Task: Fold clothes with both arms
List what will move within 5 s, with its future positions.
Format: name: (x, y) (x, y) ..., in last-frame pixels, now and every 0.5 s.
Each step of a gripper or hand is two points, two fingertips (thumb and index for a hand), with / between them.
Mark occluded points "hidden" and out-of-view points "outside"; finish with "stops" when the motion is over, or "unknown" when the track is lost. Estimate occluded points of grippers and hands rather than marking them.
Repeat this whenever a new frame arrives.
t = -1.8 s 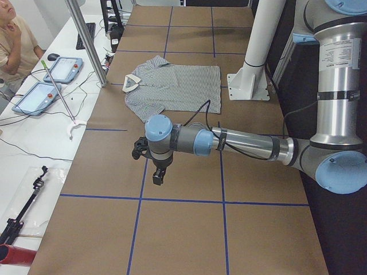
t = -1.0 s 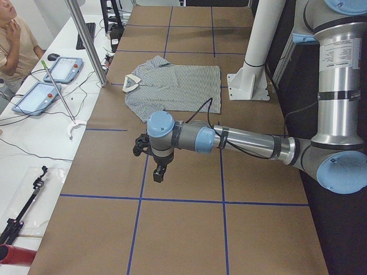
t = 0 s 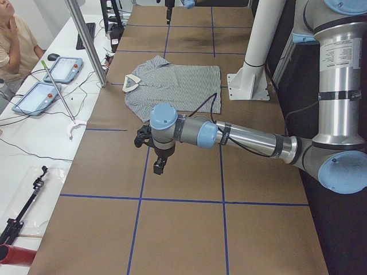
robot's left gripper: (160, 172)/(169, 154) (161, 171)/(170, 153) (163, 173)/(171, 155) (163, 173)/(171, 155) (164, 173)/(172, 155) (164, 174)/(172, 156) (164, 173)/(172, 155) (164, 172)/(172, 154) (164, 170)/(173, 152) (165, 167)/(173, 149) (161, 156)/(169, 138)
robot's right gripper: (168, 25)/(170, 22) (162, 46)/(165, 42) (159, 53)/(162, 50) (157, 55)/(159, 52) (156, 57)/(158, 54) (157, 57)/(158, 55) (156, 57)/(156, 57) (153, 65)/(153, 65) (149, 71)/(149, 71) (147, 72)/(147, 72) (146, 69)/(150, 66)

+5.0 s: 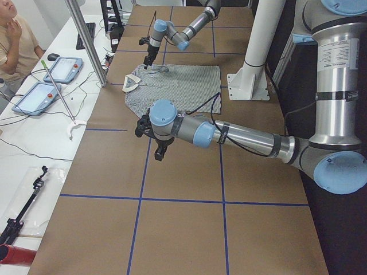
hand on the left: (7, 25)/(14, 19) (7, 25)/(14, 19) (7, 25)/(14, 19) (7, 25)/(14, 19) (7, 25)/(14, 19) (9, 26)/(14, 20) (9, 25)/(14, 19) (10, 25)/(15, 19) (12, 25)/(16, 20) (13, 25)/(17, 20) (18, 27)/(21, 23)
robot's left gripper: (161, 156)/(169, 138) (157, 135)/(163, 120) (150, 123)/(153, 110) (146, 123)/(148, 112) (146, 124)/(148, 115) (146, 123)/(148, 117) (146, 117)/(146, 117) (148, 104)/(148, 103) (145, 99)/(145, 99) (149, 97)/(150, 92) (166, 94)/(167, 83)
robot's right gripper: (146, 69)/(150, 66) (156, 56)/(161, 54) (161, 51)/(166, 49) (161, 51)/(166, 49) (162, 51)/(166, 49) (162, 50)/(166, 48) (162, 50)/(167, 48) (162, 50)/(167, 48) (162, 50)/(167, 48) (162, 50)/(167, 48) (170, 54)/(175, 52)

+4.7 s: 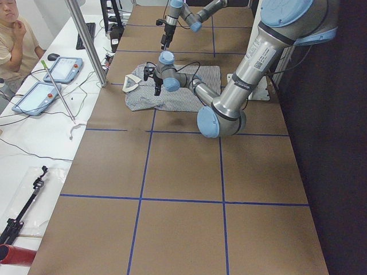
hand on the left: (14, 25)/(17, 21) (20, 29)/(24, 25) (27, 32)/(31, 28) (31, 37)/(36, 34) (29, 47)/(33, 47) (24, 62)/(27, 65) (13, 91)/(13, 97) (9, 102)/(8, 108) stops
robot's left gripper: (156, 95)/(157, 86) (173, 95)/(174, 84) (177, 97)/(178, 85) (177, 98)/(178, 86) (177, 98)/(177, 87) (176, 99)/(177, 88) (177, 96)/(176, 85) (199, 99)/(197, 89) (215, 109)/(212, 99) (217, 114)/(214, 106) (218, 116)/(216, 109)
robot's right gripper: (163, 50)/(167, 48) (181, 59)/(186, 57) (203, 67)/(208, 64) (210, 68)/(215, 65) (214, 69)/(217, 66) (218, 68)/(218, 68) (219, 64)/(219, 64) stops

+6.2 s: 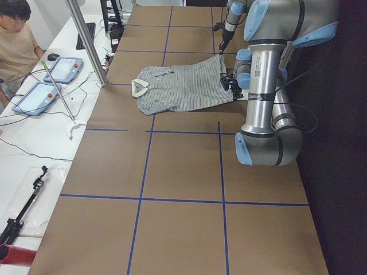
striped polo shirt: (183, 87) (175, 88) (168, 89) (163, 89) stops
hand on the left: (9, 102)/(8, 108) (9, 102)/(8, 108) (12, 98)/(13, 102) (22, 79)/(25, 82) (33, 60)/(37, 62) outside outside outside outside outside outside
robot's left gripper: (234, 100)/(234, 100) (204, 94)/(204, 94) (171, 104)/(171, 104) (152, 110)/(152, 110) (147, 113)/(147, 113) (149, 113)/(148, 108) (157, 114)/(156, 107) (160, 114)/(159, 106) (162, 116)/(161, 108) (162, 116)/(161, 109) (163, 119)/(162, 112)
robot's right gripper: (220, 55)/(220, 55) (203, 54)/(203, 54) (173, 60)/(173, 60) (154, 64)/(154, 64) (149, 65)/(149, 65) (148, 66)/(152, 63) (170, 61)/(175, 59) (180, 64)/(185, 62) (180, 66)/(184, 63) (180, 66)/(183, 64) (181, 65)/(181, 65)

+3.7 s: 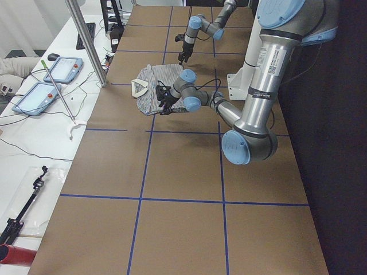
striped polo shirt: (161, 89) (161, 89) (161, 89) (169, 87) (185, 81) (201, 76) stops
robot's left gripper: (161, 115)/(160, 107) (162, 116)/(161, 108) (163, 118)/(161, 110) (163, 120)/(162, 112) (164, 119)/(163, 112) (171, 108)/(170, 101) (189, 97)/(187, 89) (206, 101)/(203, 94) (209, 102)/(206, 96) (208, 102)/(206, 98) (207, 102)/(207, 100)
robot's right gripper: (180, 65)/(185, 63) (179, 66)/(184, 64) (181, 66)/(181, 65) (185, 62)/(185, 62) (214, 53)/(214, 53) (235, 52)/(235, 51) (231, 57)/(233, 49) (206, 54)/(212, 47) (199, 54)/(205, 48) stops

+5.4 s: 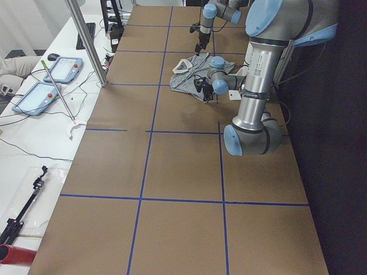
striped polo shirt: (201, 76) (201, 76) (201, 76) (201, 76) (201, 76) (200, 76) (196, 78) (188, 83) (181, 86) (174, 89) (173, 89)
robot's left gripper: (205, 101)/(205, 101) (203, 100)/(203, 100) (205, 102)/(204, 98) (207, 103)/(204, 97) (206, 103)/(204, 99) (205, 101)/(205, 101) (193, 100)/(192, 100) (159, 100)/(159, 100) (138, 103)/(138, 103) (148, 104)/(148, 99) (162, 102)/(162, 97)
robot's right gripper: (198, 56)/(204, 50) (198, 56)/(204, 50) (197, 56)/(204, 50) (197, 56)/(204, 50) (197, 56)/(204, 50) (197, 56)/(204, 50) (197, 56)/(204, 50) (196, 56)/(203, 51) (196, 57)/(202, 53) (193, 64)/(199, 59) (198, 75)/(200, 68)

